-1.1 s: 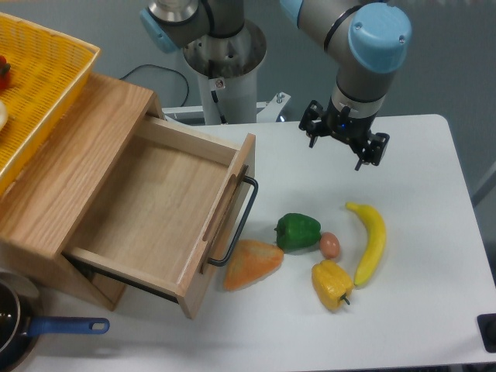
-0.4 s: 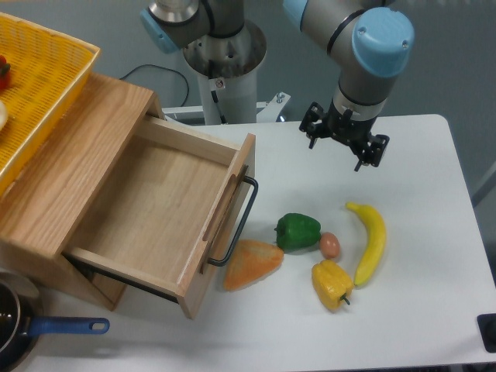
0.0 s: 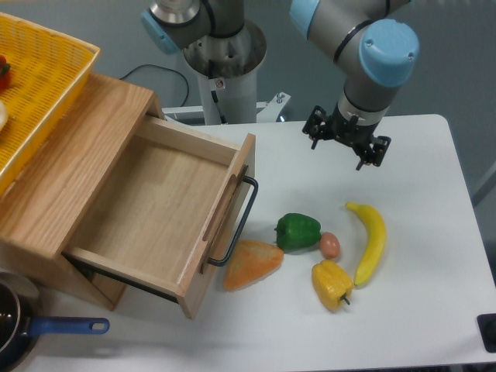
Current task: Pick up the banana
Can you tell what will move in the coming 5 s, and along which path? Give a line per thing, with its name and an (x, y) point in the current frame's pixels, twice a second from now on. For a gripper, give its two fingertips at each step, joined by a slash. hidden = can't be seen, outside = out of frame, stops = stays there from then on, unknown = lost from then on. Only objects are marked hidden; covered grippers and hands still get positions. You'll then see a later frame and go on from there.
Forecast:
gripper: (356, 165)/(315, 146) (374, 169)/(333, 152) (387, 191)/(345, 177) (401, 212)/(358, 201) (401, 220)/(359, 208) (404, 229)/(362, 217) (404, 234)/(363, 222) (402, 239)/(362, 226) (405, 246)/(364, 233) (402, 247)/(362, 234) (400, 248)/(361, 236)

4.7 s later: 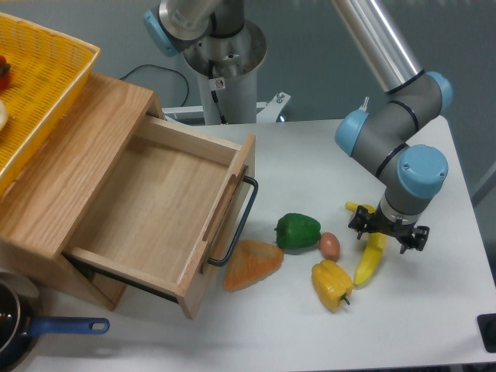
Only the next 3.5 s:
yellow banana: (373, 241) (373, 241) (373, 241) (373, 241) (374, 240) (376, 234) (369, 223) (357, 220)
gripper: (401, 248)/(362, 235) (400, 248)/(362, 236) (398, 250)/(360, 237) (392, 249)/(363, 240) (386, 248)/(368, 242) (390, 244)/(374, 239) (381, 232)/(365, 226) (357, 227)/(340, 220)

